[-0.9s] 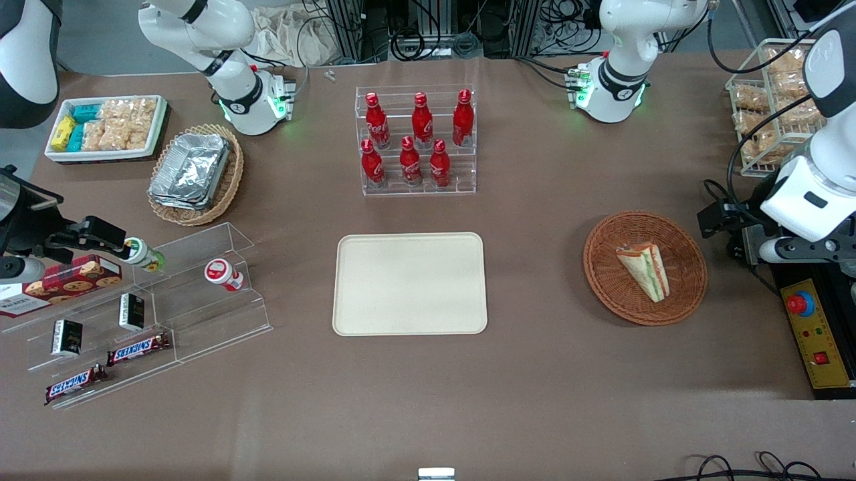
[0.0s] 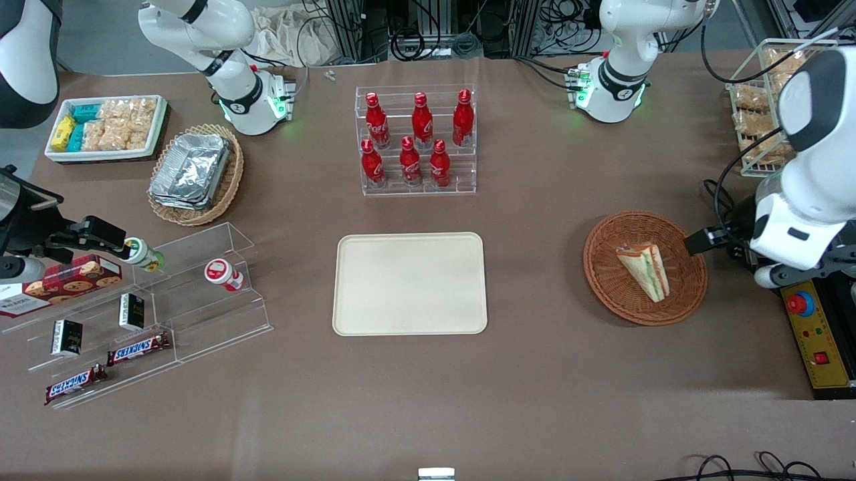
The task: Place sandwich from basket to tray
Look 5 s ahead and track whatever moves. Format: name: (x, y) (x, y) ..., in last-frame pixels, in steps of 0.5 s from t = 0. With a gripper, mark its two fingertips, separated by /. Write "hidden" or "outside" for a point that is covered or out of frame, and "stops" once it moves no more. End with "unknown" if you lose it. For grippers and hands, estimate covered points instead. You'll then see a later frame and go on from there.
wrapped triangular sandwich: (646, 270) (646, 270) (646, 270) (646, 270) (646, 270) (650, 271) (669, 265) (636, 254) (556, 242) hidden hidden
gripper: (690, 254)/(738, 239) (663, 268)/(697, 247) (648, 265)/(677, 242) (639, 264)/(668, 243) (633, 266)/(661, 246) (643, 263)/(653, 256) (660, 258)/(667, 253) (647, 243)/(654, 239) (516, 224)/(523, 223) (470, 246)/(476, 245) (469, 262)/(475, 262)

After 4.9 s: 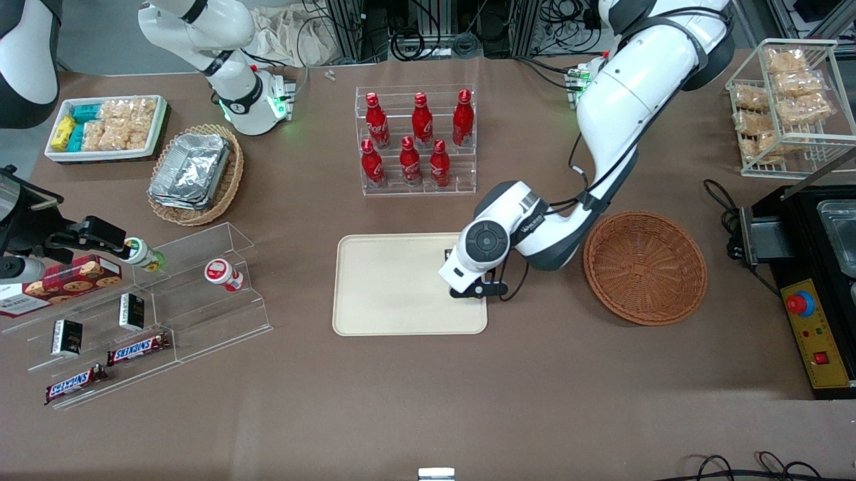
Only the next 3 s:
gripper: (467, 259)/(473, 259) (466, 271)/(480, 270) (457, 277)/(492, 274) (470, 278)/(509, 271) (531, 272)/(577, 265) (621, 240)/(672, 242) (666, 231)/(718, 237)

